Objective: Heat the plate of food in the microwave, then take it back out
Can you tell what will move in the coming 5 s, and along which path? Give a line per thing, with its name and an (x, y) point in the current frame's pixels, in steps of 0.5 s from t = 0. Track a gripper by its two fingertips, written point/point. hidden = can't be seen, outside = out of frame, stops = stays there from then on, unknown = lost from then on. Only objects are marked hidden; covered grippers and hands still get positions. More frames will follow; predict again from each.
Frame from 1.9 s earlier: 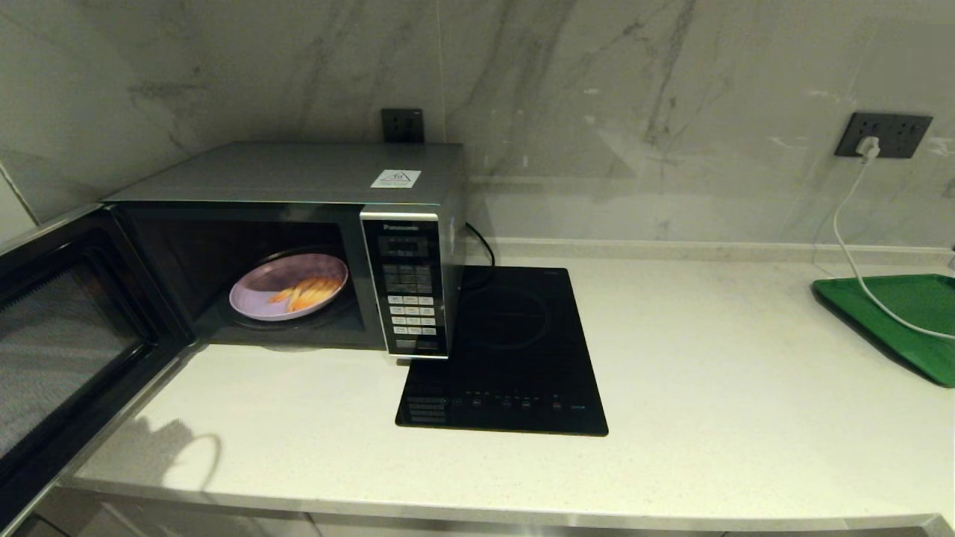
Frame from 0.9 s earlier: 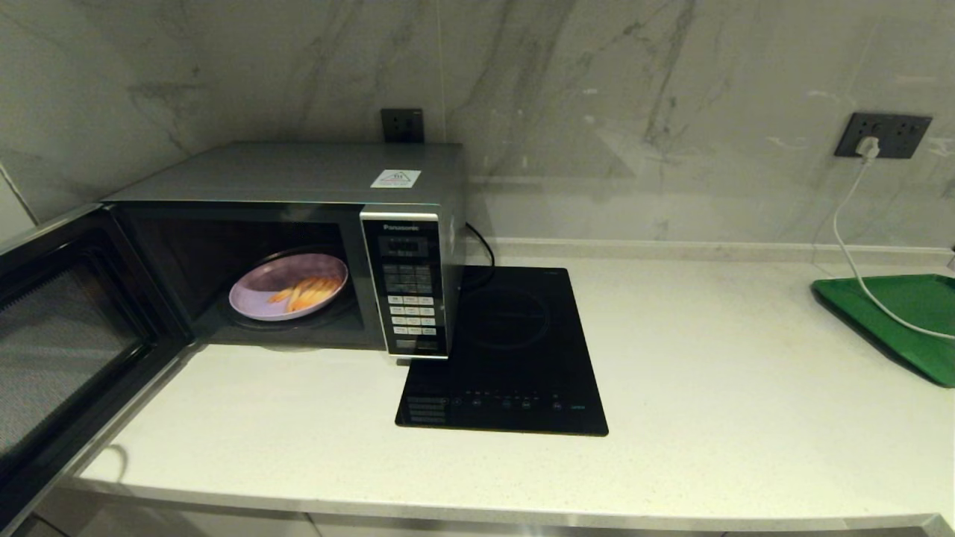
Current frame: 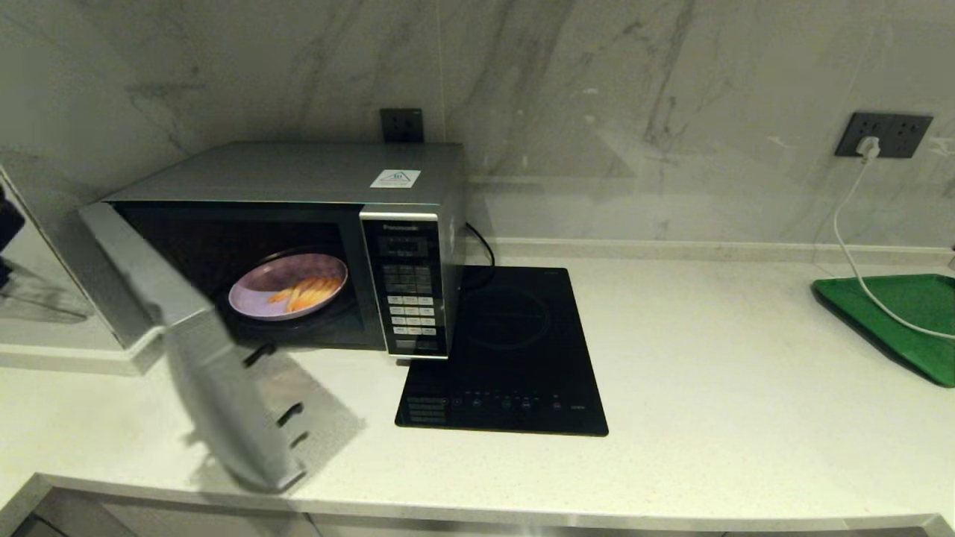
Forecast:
microwave door: (194, 343) (238, 292) (231, 309) (228, 313) (228, 313) (236, 299) (241, 287) stops
robot's left gripper: (79, 312)/(81, 310) (111, 313)/(113, 310) (137, 326)/(139, 323) (196, 308)/(198, 306) (254, 305)/(256, 303) (293, 284)/(295, 282) (327, 257)/(328, 257) (340, 260)/(342, 260) (297, 286)/(299, 285) (187, 425)/(190, 425) (290, 374)/(292, 375)

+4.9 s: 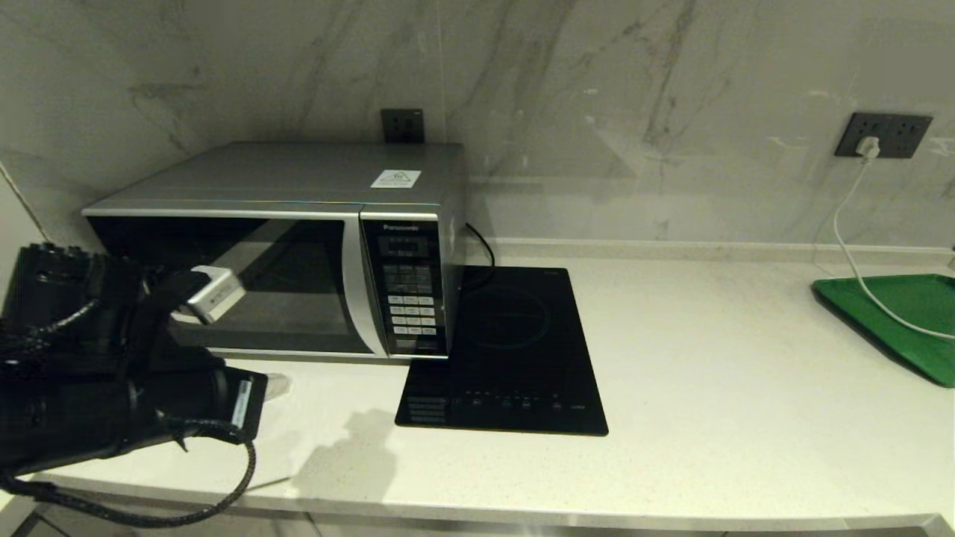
robot's left gripper: (276, 375)/(278, 376) (367, 380)/(369, 380) (414, 369)/(415, 369) (426, 356)/(428, 356) (431, 352)/(433, 352) (431, 344)/(432, 344) (425, 342)/(426, 342) (404, 373)/(405, 374) (302, 445)/(305, 446) outside outside

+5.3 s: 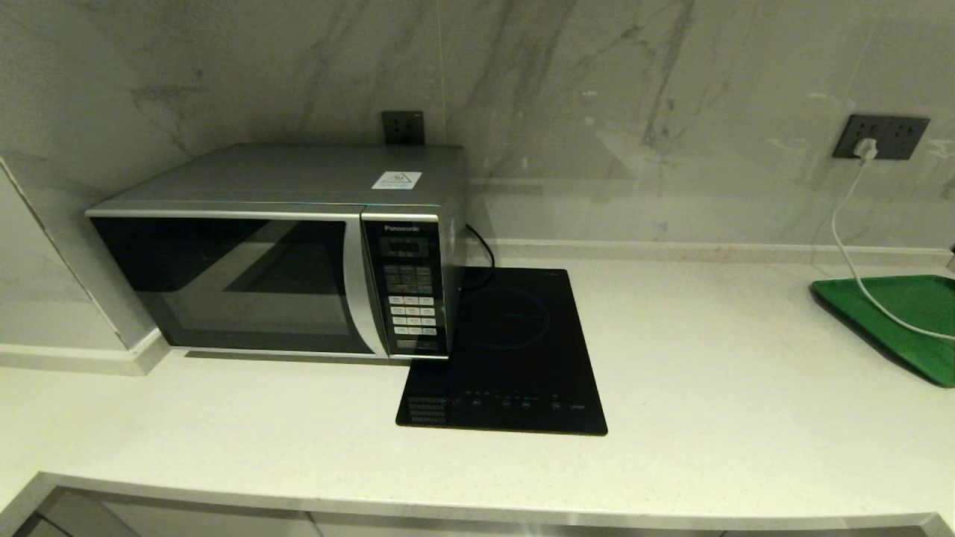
robot's left gripper: outside outside outside outside outside outside (161, 375)/(163, 375) (278, 342)/(282, 339) (287, 337)/(292, 335) (315, 317)/(320, 322) (337, 308)/(342, 315)

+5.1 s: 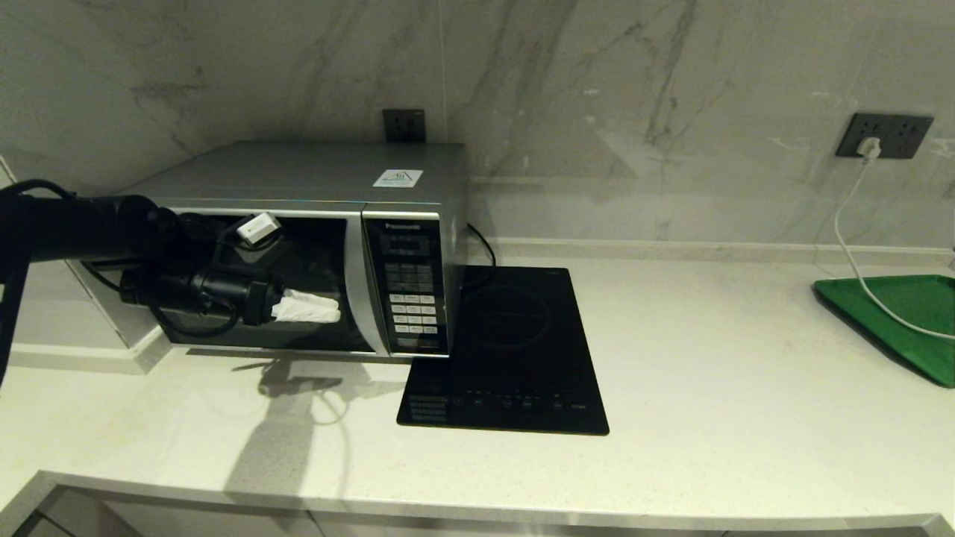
robot's left gripper: (339, 307)/(344, 315) (343, 310)/(346, 319) (342, 322)/(337, 337) (343, 304)/(341, 333) (351, 304)/(349, 337) (363, 306)/(359, 340) (367, 309)/(361, 343) (369, 320)/(362, 350) (353, 351)/(344, 364) (328, 346)/(330, 373) (264, 341)/(271, 369)

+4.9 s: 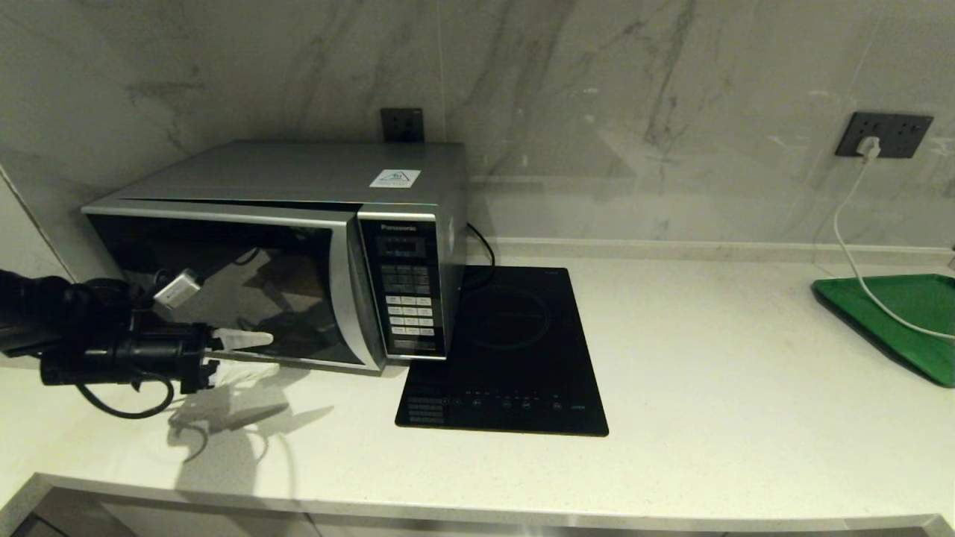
microwave door: (240, 286) (240, 286) (240, 286) (240, 286) (240, 286) (240, 286) (240, 286) (239, 288) (193, 309) (136, 335) (79, 361)
robot's left gripper: (273, 340)/(280, 368) (201, 373)/(213, 416) (111, 449)/(135, 481) (108, 300)/(110, 300) (215, 163)/(217, 163) (289, 186)/(291, 186) (319, 193)/(320, 194) (324, 198)/(326, 198) (291, 221)/(293, 222) (180, 279)/(183, 279) (155, 262)/(157, 262)

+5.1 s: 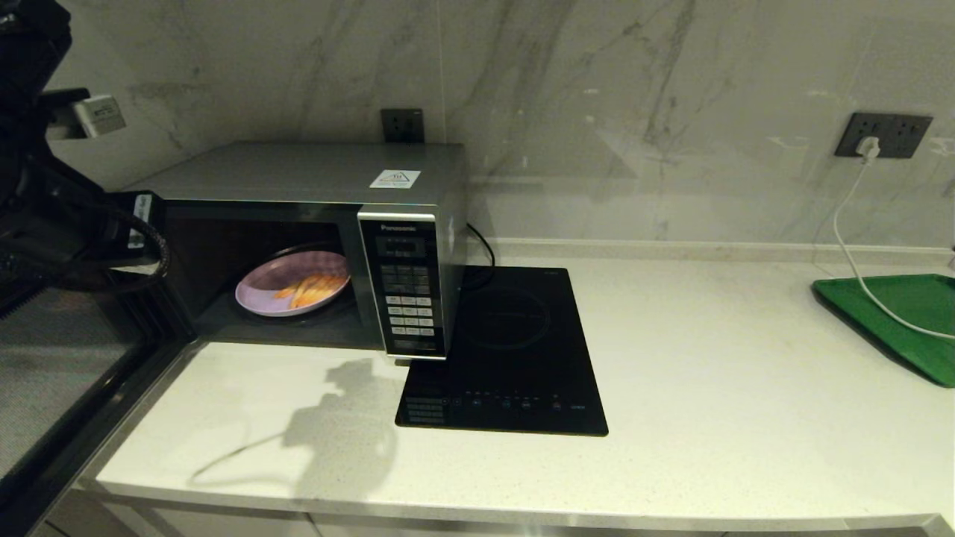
robot's left gripper: (152, 261)/(155, 260) (168, 290)/(170, 288) (185, 322)/(186, 320) (85, 341)/(87, 339) (76, 342)/(77, 340) (73, 351)/(74, 349) (102, 326)/(103, 324) (126, 341)/(127, 339) (131, 353)/(152, 311) (181, 376)/(208, 312) (234, 361)/(256, 294)

